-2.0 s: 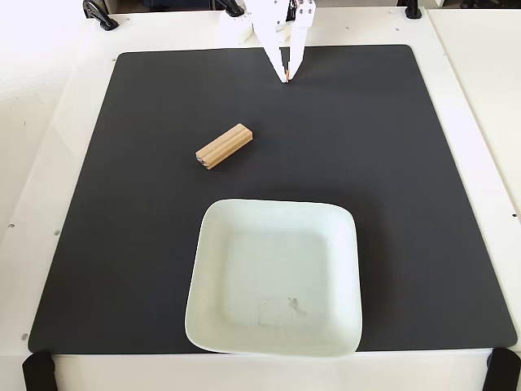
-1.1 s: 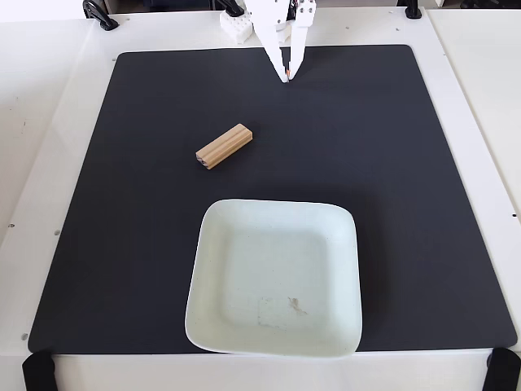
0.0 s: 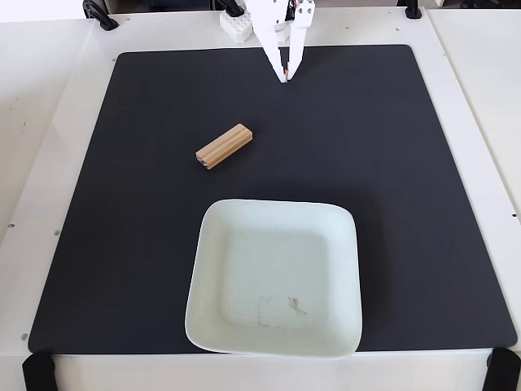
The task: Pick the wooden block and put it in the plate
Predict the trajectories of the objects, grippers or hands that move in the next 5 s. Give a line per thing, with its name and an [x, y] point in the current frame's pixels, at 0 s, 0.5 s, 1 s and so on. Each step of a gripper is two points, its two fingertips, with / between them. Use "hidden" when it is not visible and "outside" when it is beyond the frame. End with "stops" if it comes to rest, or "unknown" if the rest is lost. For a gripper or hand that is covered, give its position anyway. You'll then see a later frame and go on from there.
wooden block: [224, 147] [224, 147] [224, 147] [224, 147] [224, 147] [224, 147] [224, 147] [228, 142] [235, 133] [242, 125] [236, 216]
white robot gripper: [283, 81]/[289, 79] [282, 31]/[288, 29] [253, 50]/[257, 49] [224, 77]/[239, 88] [214, 100]/[237, 118] [217, 115]/[240, 133] [220, 130]/[244, 147] [224, 135]/[251, 148] [227, 133]/[260, 141] [231, 130]/[269, 134] [224, 217]/[263, 221]

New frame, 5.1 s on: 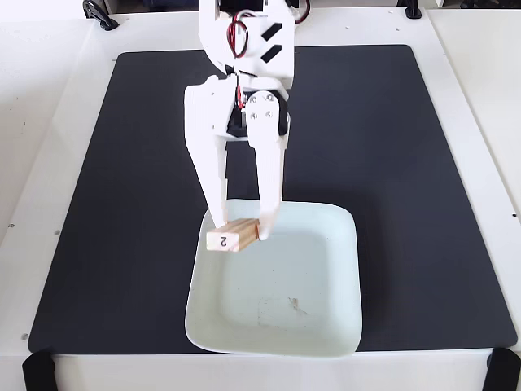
wooden block: [234, 235] [228, 268] [234, 275] [257, 286] [269, 293] stops
white robot gripper: [223, 235]/[262, 239] [217, 265]/[257, 271] [223, 273]/[262, 279] [229, 274]/[284, 278] [245, 240]/[297, 242] [270, 183]/[301, 182] [295, 125]/[304, 121] [295, 87]/[302, 83] [293, 75]/[301, 72] [286, 84]/[291, 81] [279, 82]/[285, 80]

